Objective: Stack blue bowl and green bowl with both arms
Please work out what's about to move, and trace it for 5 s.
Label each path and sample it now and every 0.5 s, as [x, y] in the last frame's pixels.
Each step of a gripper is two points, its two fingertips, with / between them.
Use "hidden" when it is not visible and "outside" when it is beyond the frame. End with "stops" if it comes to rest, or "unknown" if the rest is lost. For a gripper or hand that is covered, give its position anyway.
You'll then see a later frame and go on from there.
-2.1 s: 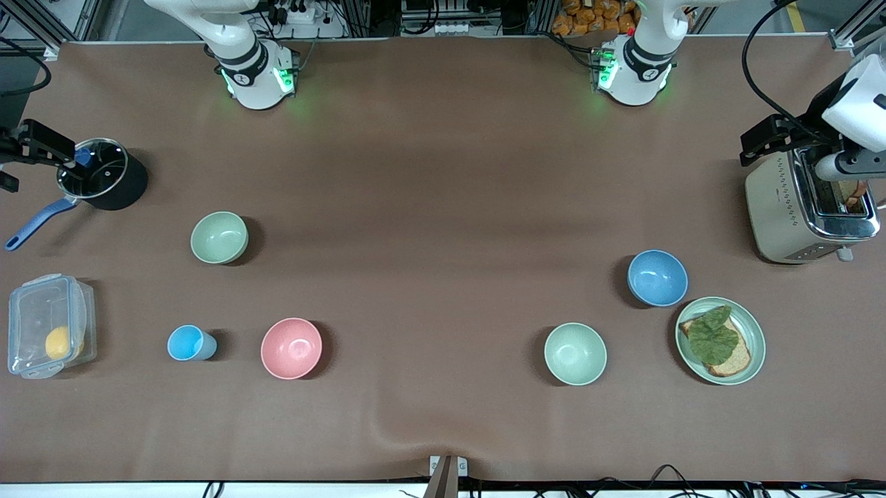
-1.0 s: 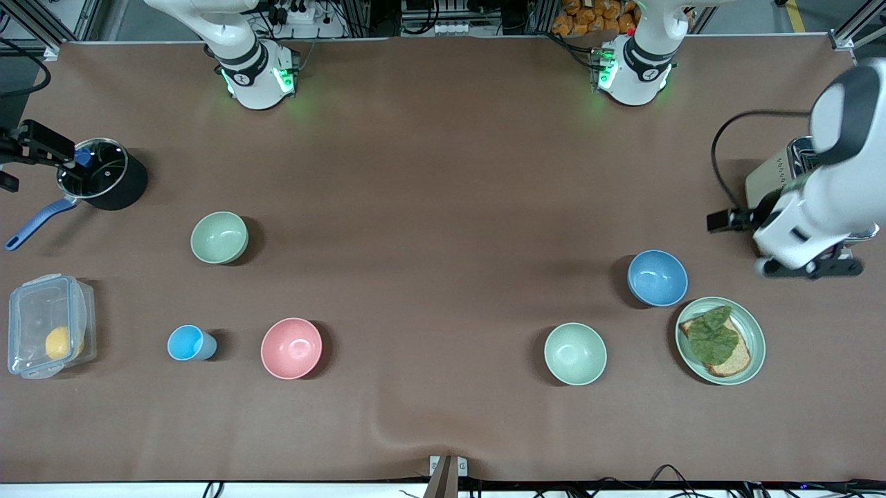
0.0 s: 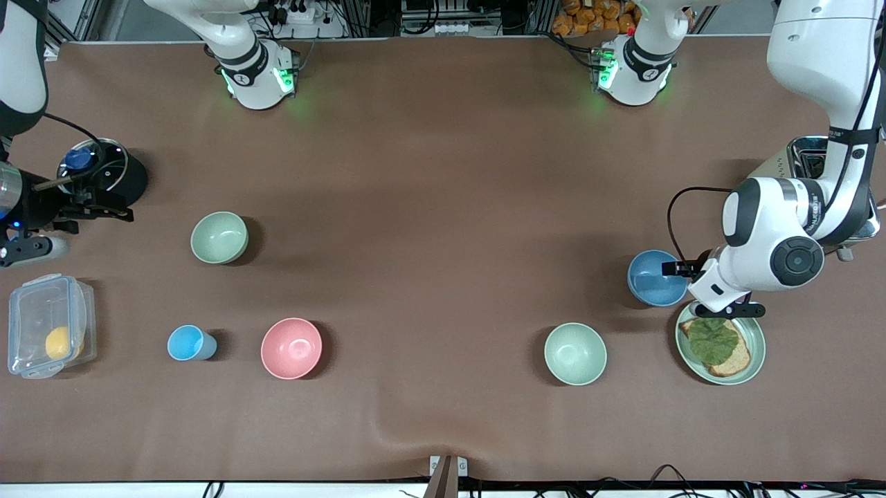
green bowl: [219, 238] [219, 238] [219, 238] [219, 238] [221, 238] [233, 237] [245, 236] [287, 229] [355, 218] [416, 209] [435, 204]
blue bowl: [658, 278] [658, 278] [658, 278] [658, 278] [663, 277] [692, 271] [720, 265] [713, 263] [676, 263] [618, 266] [548, 261]
robot's left gripper: [669, 271]/[710, 270] [664, 267]/[702, 266] [661, 276]/[699, 275] [661, 279]/[697, 278] [672, 280]/[682, 280] [703, 285]/[705, 285] [735, 268]/[737, 267] [750, 258]/[751, 258] [718, 255]/[719, 255] [632, 257]/[634, 256] [548, 248]/[549, 246]
robot's right gripper: [79, 227]/[130, 216] [115, 248]/[160, 239] [158, 251]/[197, 243] [168, 250]/[204, 241] [178, 253]/[207, 245] [187, 251]/[195, 249] [209, 243]/[211, 242] [255, 237]/[256, 237] [329, 219]/[330, 219] [395, 206]/[397, 206] [417, 198]/[419, 199]

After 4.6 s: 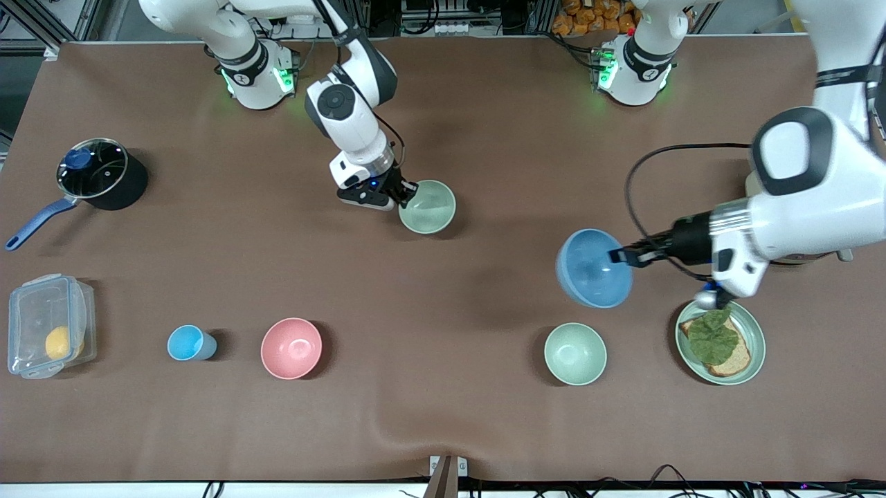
blue bowl: [594, 268] [532, 259] [487, 246] [469, 228] [454, 214] [444, 210] [440, 206] [437, 202] stops
robot's left gripper: [611, 257]/[612, 256] [529, 248]/[530, 247] [513, 239]/[514, 237] [485, 212]/[486, 211] [468, 201]/[470, 200] [464, 198]/[466, 198] [461, 203]/[467, 200] [468, 220]/[497, 203] [535, 258]/[570, 234] [605, 274]/[644, 252] [636, 234]/[683, 224]
robot's right gripper: [403, 205]/[405, 205] [418, 199]/[421, 199] [407, 205]/[430, 213] [375, 216]/[402, 237] [397, 213]/[412, 243] [404, 208]/[419, 238] [408, 208]/[422, 238] [402, 213]/[417, 243] [350, 220]/[369, 251] [280, 223]/[306, 249] [189, 233]/[218, 257]

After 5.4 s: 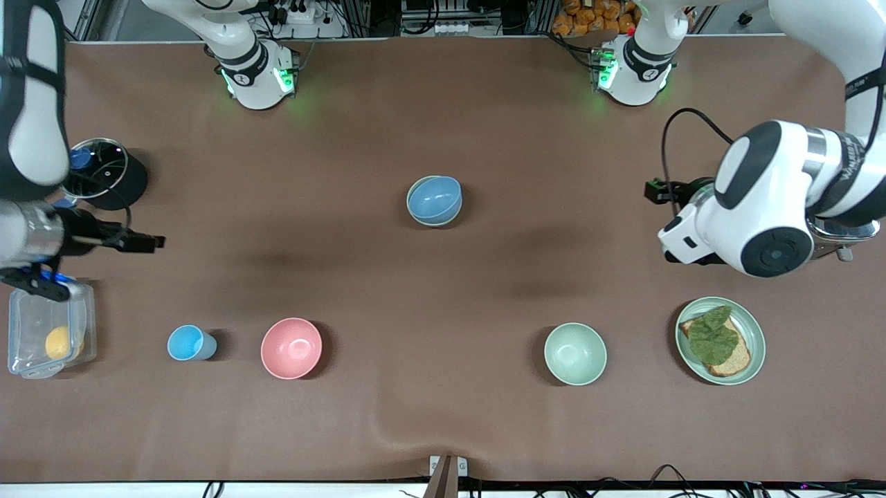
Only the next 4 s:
robot's left gripper: [656, 183]/[705, 183] [675, 167]/[724, 170] [723, 200]/[779, 200] [759, 168]/[823, 172] [725, 146]/[784, 155] [702, 143]/[761, 152] [723, 158]/[781, 162] [733, 161]/[791, 164] [732, 161]/[791, 165]
robot's right gripper: [123, 229]/[162, 242] [51, 204]/[96, 214] [28, 193]/[79, 198] [28, 199]/[84, 198] [35, 199]/[92, 197] [40, 200]/[96, 197] stops

